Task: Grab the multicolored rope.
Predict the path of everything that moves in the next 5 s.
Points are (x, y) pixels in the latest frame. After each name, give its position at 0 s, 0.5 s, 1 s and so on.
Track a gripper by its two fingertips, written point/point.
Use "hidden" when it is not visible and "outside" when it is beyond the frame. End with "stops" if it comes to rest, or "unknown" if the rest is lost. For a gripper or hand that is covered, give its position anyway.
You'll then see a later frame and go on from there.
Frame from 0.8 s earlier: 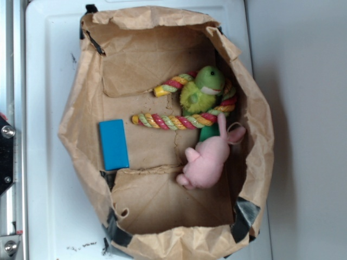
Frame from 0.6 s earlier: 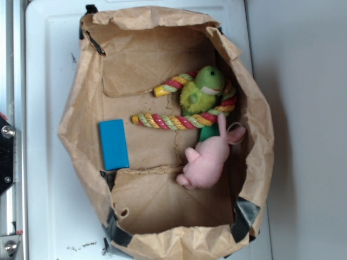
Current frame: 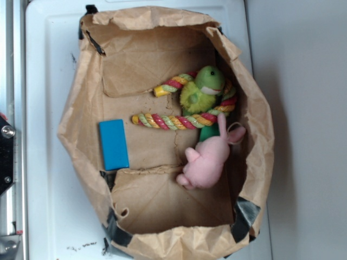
black robot gripper: outside (58, 197)/(60, 130) (115, 167)/(119, 101) (146, 153)/(150, 89) (153, 154)/(156, 92) (151, 154)/(159, 92) (152, 153)/(162, 92) (152, 153)/(162, 92) (170, 154)/(179, 96) (168, 149)/(177, 95) (167, 148)/(176, 97)

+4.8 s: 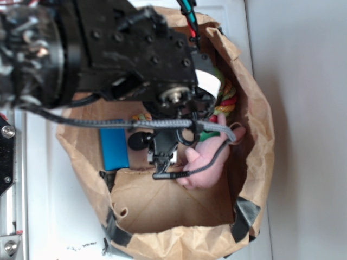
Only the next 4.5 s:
multicolored twisted rope: (193, 106) (193, 106) (193, 106) (193, 106) (195, 106) (196, 107) (196, 108) (191, 108) (171, 111) (156, 109)
green plush frog: (202, 90) (202, 91) (201, 91) (201, 91) (204, 91) (208, 92) (210, 94) (209, 95) hidden hidden
pink plush bunny: (209, 158) (209, 158) (209, 158) (208, 157) (211, 157) (215, 157) (218, 155) (217, 155) (215, 157) (214, 156)
black robot gripper: (167, 146)/(176, 95) (168, 150)/(175, 99) (166, 152)/(171, 103) (164, 153)/(168, 104) (173, 152)/(177, 104) (180, 152)/(184, 105) (181, 136)/(183, 120) (177, 135)/(179, 120) (162, 136)/(164, 120) (145, 135)/(147, 116)

